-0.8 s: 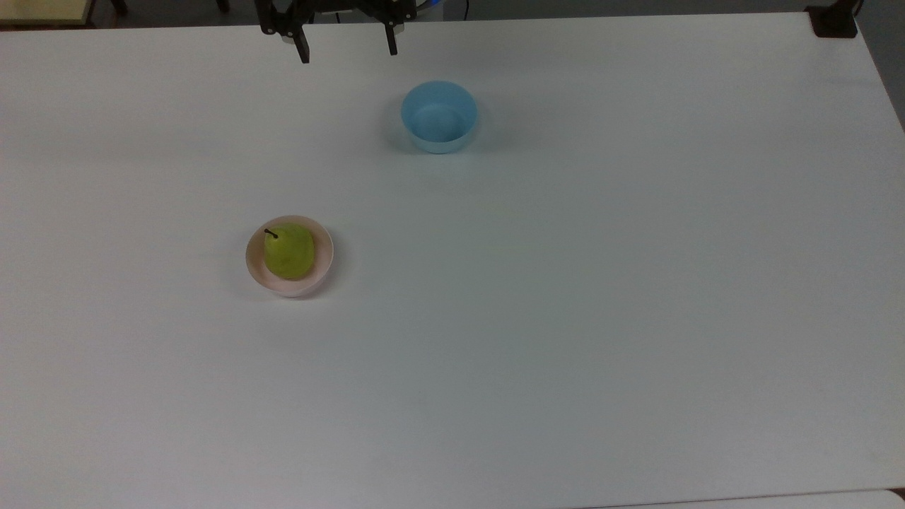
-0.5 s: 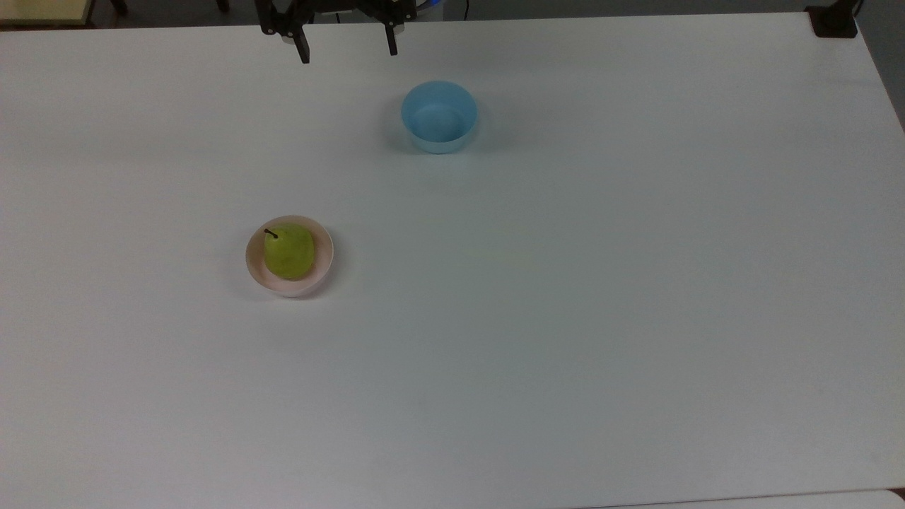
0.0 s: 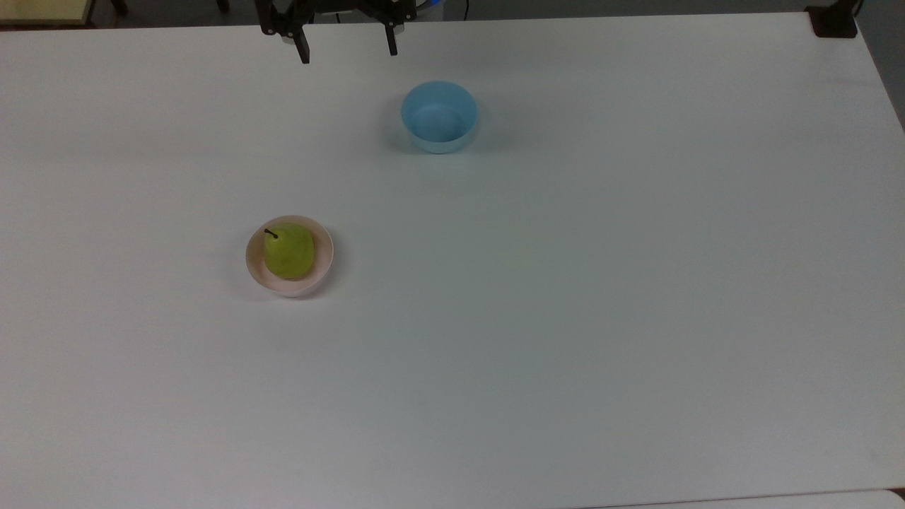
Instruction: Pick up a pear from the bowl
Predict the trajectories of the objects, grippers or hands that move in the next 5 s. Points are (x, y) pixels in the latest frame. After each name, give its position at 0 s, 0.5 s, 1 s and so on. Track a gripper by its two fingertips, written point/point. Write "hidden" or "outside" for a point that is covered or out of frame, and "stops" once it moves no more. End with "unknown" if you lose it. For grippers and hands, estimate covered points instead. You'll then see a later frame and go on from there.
green pear: (288, 252) (288, 252) (288, 252) (288, 252) (287, 252) (288, 254) (278, 243) (262, 212) (192, 212) (139, 236) (132, 263)
gripper: (309, 57)/(388, 49) (253, 83)/(329, 62) (228, 156)/(301, 140) (243, 223)/(310, 220) (248, 239)/(309, 237) (262, 250)/(304, 248) (252, 237)/(298, 236) (233, 203)/(283, 202) (173, 198)/(223, 199) (98, 229)/(145, 231) (111, 256)/(154, 259)

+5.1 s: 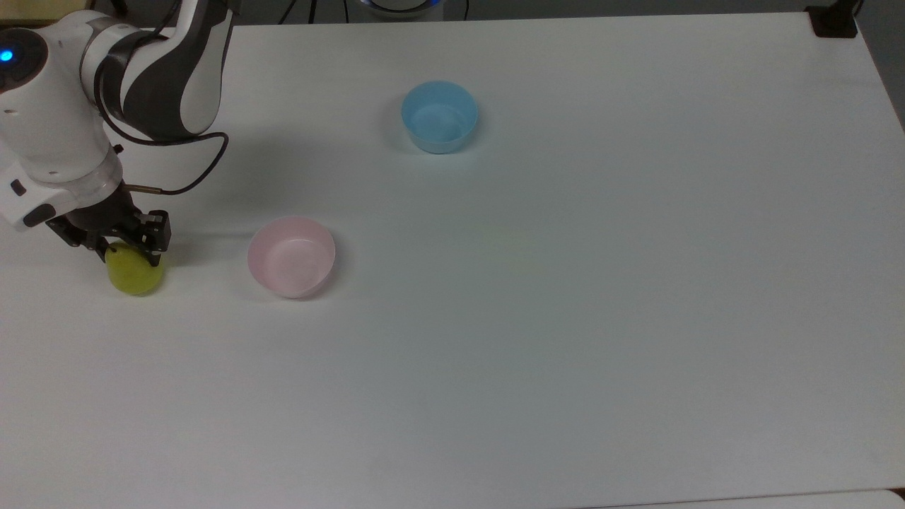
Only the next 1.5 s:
gripper: (111, 258)/(154, 261) (91, 253)/(155, 258) (146, 148)/(226, 148) (315, 41)/(396, 34)

